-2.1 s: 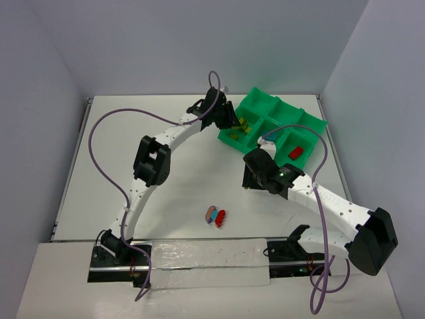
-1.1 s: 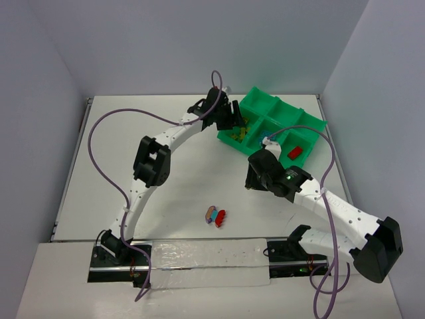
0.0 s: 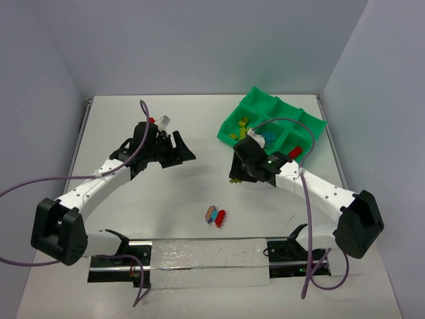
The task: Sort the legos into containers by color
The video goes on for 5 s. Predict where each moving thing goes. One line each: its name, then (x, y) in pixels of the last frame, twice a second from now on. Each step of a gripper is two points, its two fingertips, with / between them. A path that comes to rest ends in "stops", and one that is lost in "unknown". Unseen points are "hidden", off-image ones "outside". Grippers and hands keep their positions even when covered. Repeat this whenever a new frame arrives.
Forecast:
long lime green lego brick: (235, 180) (226, 174) (222, 170) (218, 165) (214, 163) (213, 163) (213, 163) hidden hidden (208, 161) (205, 162)
robot's left gripper: (183, 161)/(195, 157) (193, 169)/(204, 165) (194, 171)/(206, 166) (201, 167)/(212, 165) (202, 162)/(213, 160) (202, 164)/(212, 161) (207, 162)/(212, 161) (203, 164)/(215, 162) (206, 163)/(212, 162) (207, 164)/(212, 164) (203, 166)/(206, 167)
robot's right gripper: (231, 174)/(242, 177) (220, 167)/(231, 171) (217, 164)/(227, 168) (214, 159)/(223, 164) (207, 156)/(215, 163) (205, 156)/(212, 164) (204, 156)/(212, 164) (204, 155)/(211, 163) (202, 156)/(209, 163) (203, 156)/(211, 163) (218, 149)/(230, 156)

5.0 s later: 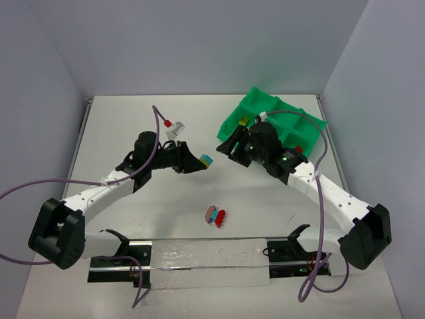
long lime green lego brick: (205, 162) (206, 163) (206, 163) (205, 162) (200, 159) (193, 152) (186, 146) (185, 145) (200, 128) (204, 132) (202, 137)
light blue lego brick: (207, 159) (209, 159) (209, 160) (208, 160) (223, 152) (236, 145) hidden (261, 142) (261, 148) stops
robot's left gripper: (203, 165)/(206, 166) (205, 164)/(208, 166) (204, 165)/(207, 166) (202, 164)/(206, 166) (199, 160)/(203, 162) (190, 153)/(195, 154) (181, 149)/(188, 148) (181, 147)/(187, 147) (199, 131)/(204, 130) (206, 135)/(206, 136) (205, 138)/(205, 141)
robot's right gripper: (218, 148)/(229, 155) (210, 145)/(223, 153) (206, 155)/(214, 161) (205, 155)/(210, 160) (220, 141)/(225, 147) (247, 134)/(254, 138) (257, 133)/(265, 136) (257, 133)/(270, 138) (247, 116)/(259, 120) (218, 131)/(227, 128) (216, 133)/(225, 131)

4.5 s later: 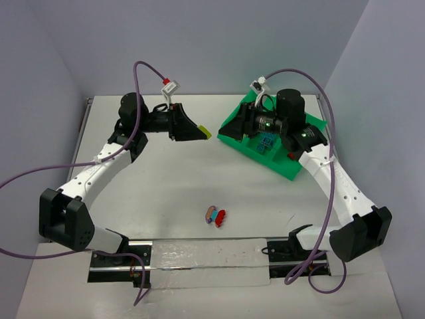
long lime green lego brick: (204, 132) (202, 137) (201, 141) (200, 142) (199, 142) (200, 138) (213, 127) (234, 119) (244, 119) (248, 123) (248, 124)
robot's left gripper: (206, 134)/(206, 135) (205, 138)/(205, 141) (204, 144)/(203, 147) (203, 145)/(202, 148) (203, 145)/(201, 149) (204, 143)/(200, 152) (187, 132)/(189, 138) (168, 134)/(180, 130) (149, 139)/(166, 132) (145, 145)/(162, 135) (142, 146)/(159, 135)
robot's right gripper: (219, 130)/(228, 128) (216, 130)/(225, 129) (213, 145)/(218, 140) (201, 151)/(204, 146) (201, 150)/(202, 147) (202, 146)/(204, 143) (209, 137)/(213, 134) (234, 125)/(241, 125) (244, 124)/(252, 125) (247, 128)/(254, 130) (250, 133)/(256, 135)

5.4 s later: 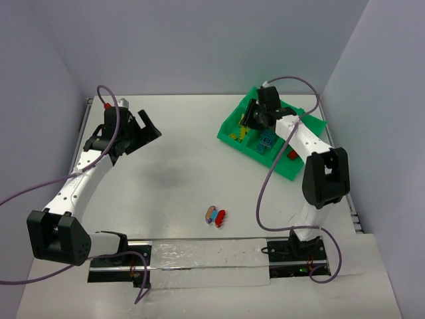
long lime green lego brick: (244, 120) (241, 124) (236, 130) stops
purple and orange lego piece: (211, 214) (211, 214) (211, 214) (211, 214) (211, 214) (211, 215) (210, 213) (206, 205) (203, 198) (200, 194) (199, 193)
robot's left gripper: (142, 144)/(160, 133) (145, 147)/(164, 137) (141, 145)/(161, 136) (138, 148)/(158, 138) (140, 154)/(160, 145) (140, 154)/(161, 146) (145, 155)/(165, 147) (177, 186)/(192, 178) (187, 196)/(197, 187) (192, 197)/(201, 189) (199, 190)/(200, 189)
robot's right gripper: (242, 124)/(249, 126) (236, 118)/(245, 122) (241, 119)/(251, 122) (223, 173)/(235, 172) (213, 222)/(228, 216) (214, 224)/(225, 220) (217, 219)/(221, 217) (216, 211)/(220, 210) (213, 204)/(218, 202) (210, 201)/(215, 199) (209, 200)/(213, 198)

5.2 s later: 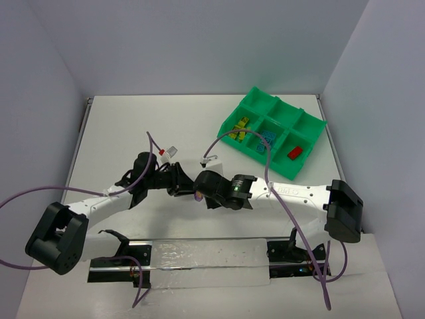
light blue lego brick: hidden (191, 179) (191, 168) (189, 166) (187, 164) (187, 160) (191, 153) (195, 153) (195, 152) (200, 152) (210, 153)
purple and orange lego piece: (199, 193) (187, 182) (185, 169) (183, 167) (181, 165) (181, 161) (184, 154) (189, 153) stops
robot's left gripper: (197, 190)/(200, 188) (184, 180)/(186, 177) (183, 166)/(187, 163) (181, 165)/(185, 163) (179, 164)/(183, 161) (178, 158)/(182, 156) (184, 152)/(187, 151) (189, 149)/(190, 149) (189, 149)/(191, 149) (189, 149)/(190, 148) (185, 148)/(187, 148)
robot's right gripper: (209, 199)/(213, 198) (220, 186)/(225, 185) (256, 159)/(260, 160) (282, 144)/(286, 146) (287, 144)/(291, 146) (283, 145)/(295, 151) (228, 139)/(239, 138) (201, 155)/(208, 151) (194, 155)/(199, 151) (192, 153)/(194, 152) (225, 146)/(230, 146)

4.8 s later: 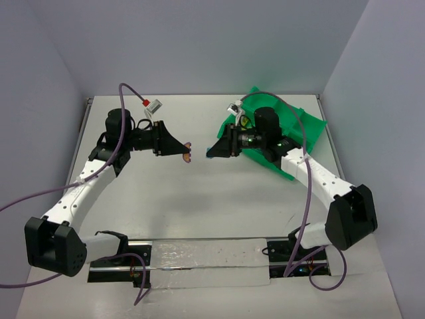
light blue lego brick: (210, 153) hidden hidden (264, 140) hidden hidden hidden hidden hidden (264, 140) (264, 140)
purple and orange lego piece: (187, 153) (191, 147) (194, 142) (194, 139) (191, 135) (189, 132) (188, 131) (190, 130) (211, 129) hidden hidden
robot's left gripper: (187, 149)/(189, 149) (187, 148)/(190, 147) (193, 140)/(197, 139) (194, 138)/(198, 137) (191, 133)/(195, 130) (186, 132)/(191, 128) (185, 131)/(190, 128) (185, 131)/(189, 127) (174, 138)/(190, 128) (168, 149)/(185, 140) (165, 151)/(182, 142)
robot's right gripper: (207, 153)/(210, 152) (256, 131)/(263, 134) (263, 133)/(273, 135) (261, 130)/(276, 134) (211, 133)/(226, 130) (187, 142)/(201, 137) (183, 139)/(193, 136) (185, 136)/(190, 135) (213, 133)/(219, 133) (277, 123)/(282, 125) (280, 111)/(285, 113)

